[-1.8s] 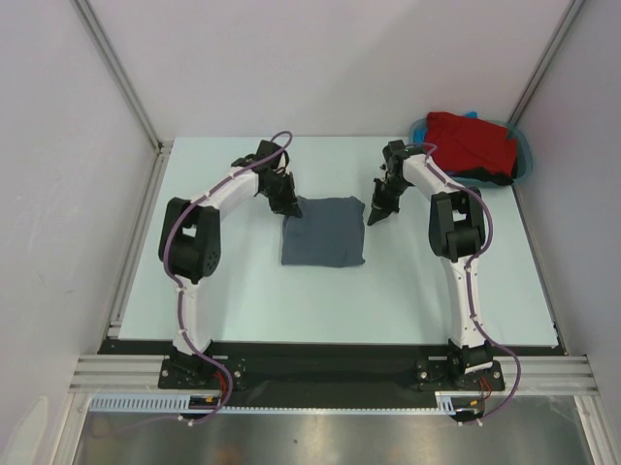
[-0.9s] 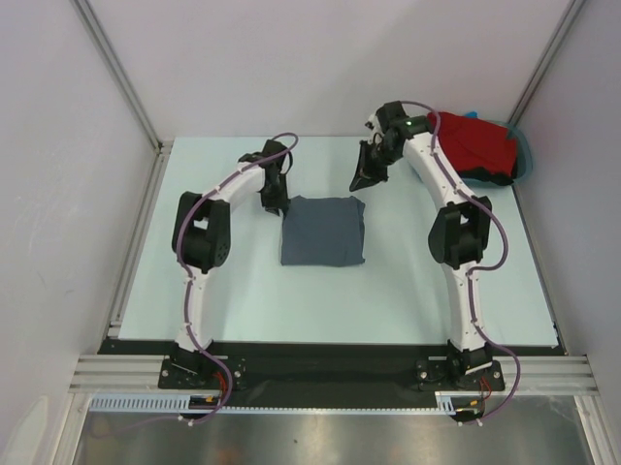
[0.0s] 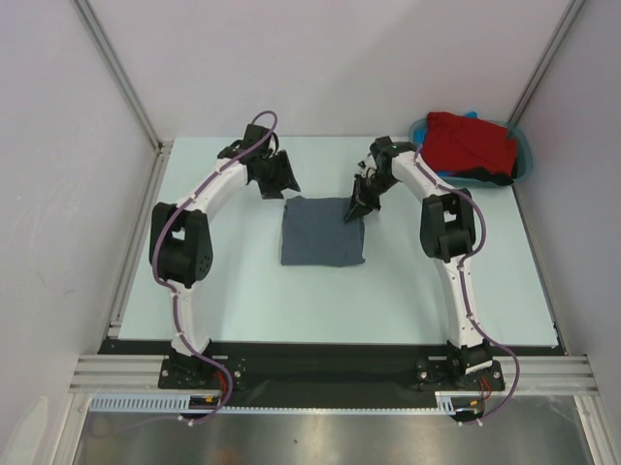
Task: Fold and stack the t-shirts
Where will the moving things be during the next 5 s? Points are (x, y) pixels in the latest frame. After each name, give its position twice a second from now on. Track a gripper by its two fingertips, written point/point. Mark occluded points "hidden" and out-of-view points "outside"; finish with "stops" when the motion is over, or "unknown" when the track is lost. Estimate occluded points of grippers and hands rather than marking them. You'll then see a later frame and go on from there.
robot's left gripper: (284, 196)/(299, 190) (273, 208)/(299, 196) (280, 200)/(308, 188) (272, 192)/(300, 177) (279, 197)/(308, 184) (281, 195)/(311, 185) (277, 195)/(308, 188) (260, 187)/(294, 179) (252, 182)/(287, 175) (255, 183)/(289, 177) (250, 205)/(281, 196)
robot's right gripper: (346, 221)/(346, 221) (370, 223)/(373, 224) (342, 178)/(374, 182) (343, 185)/(377, 186) (335, 191)/(368, 192) (332, 192)/(365, 195) (327, 215)/(360, 218) (328, 192)/(362, 194) (333, 188)/(366, 189) (333, 194)/(367, 194) (342, 212)/(374, 212)

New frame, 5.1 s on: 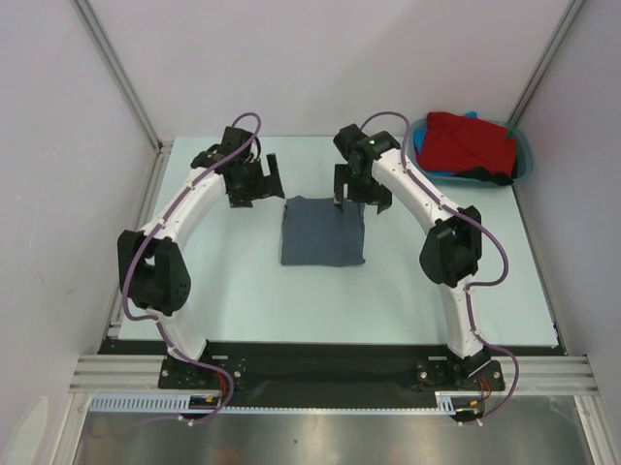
folded grey-blue t-shirt: (323, 232) (323, 232) (323, 232) (326, 232) (329, 233) (333, 234) (307, 193) (276, 166) (240, 160) (212, 162) (195, 167)
robot's left gripper: (253, 205)/(283, 196) (262, 222)/(287, 210) (274, 227)/(295, 213) (283, 229)/(300, 214) (293, 232)/(310, 219) (314, 237)/(314, 237) (299, 185)/(300, 185) (264, 157)/(264, 157) (220, 157)/(220, 157) (194, 163)/(194, 162) (173, 163)/(174, 162)
robot's right gripper: (345, 210)/(377, 212) (348, 202)/(381, 205) (350, 195)/(382, 200) (353, 198)/(385, 203) (353, 200)/(385, 205) (354, 206)/(387, 211) (354, 206)/(386, 211) (361, 205)/(393, 210) (365, 187)/(396, 193) (365, 190)/(396, 196) (365, 200)/(396, 206)

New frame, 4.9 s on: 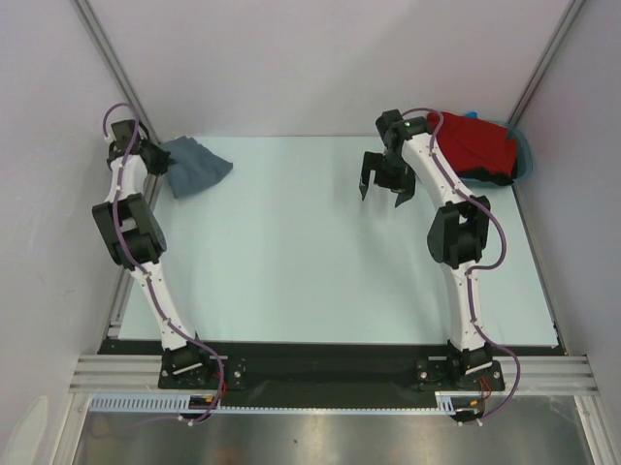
robot's left gripper: (173, 163)/(173, 163) (180, 173)/(180, 171) (194, 184)/(194, 182) (184, 167)/(184, 166) (181, 168)/(181, 167) (189, 163)/(189, 162) (196, 164)/(195, 163) (198, 171)/(194, 144) (191, 179)/(190, 150) (192, 155)/(196, 132) (211, 142)/(213, 125)
robot's right gripper: (365, 199)/(396, 205) (365, 200)/(396, 207) (365, 200)/(396, 207) (377, 192)/(407, 201) (379, 187)/(409, 195) (378, 182)/(408, 191) (379, 182)/(409, 191) (379, 182)/(408, 192) (376, 190)/(406, 199) (368, 201)/(398, 208) (368, 195)/(398, 204)

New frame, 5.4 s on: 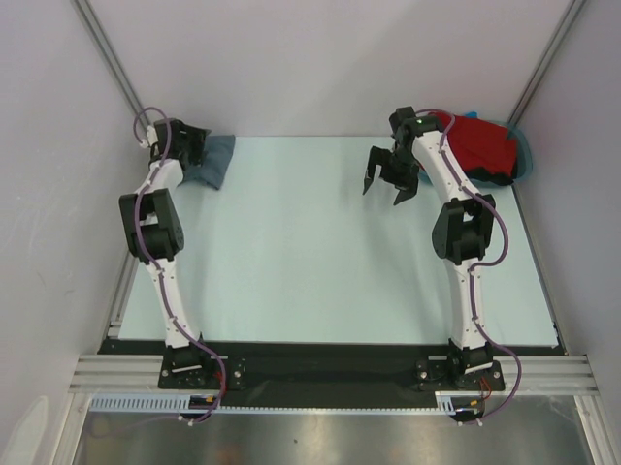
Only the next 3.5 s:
robot's left gripper: (206, 151)/(208, 132) (205, 162)/(207, 141) (206, 179)/(209, 158) (190, 145)/(194, 123) (193, 177)/(197, 155) (194, 186)/(198, 163) (194, 186)/(199, 165) (210, 150)/(224, 129)

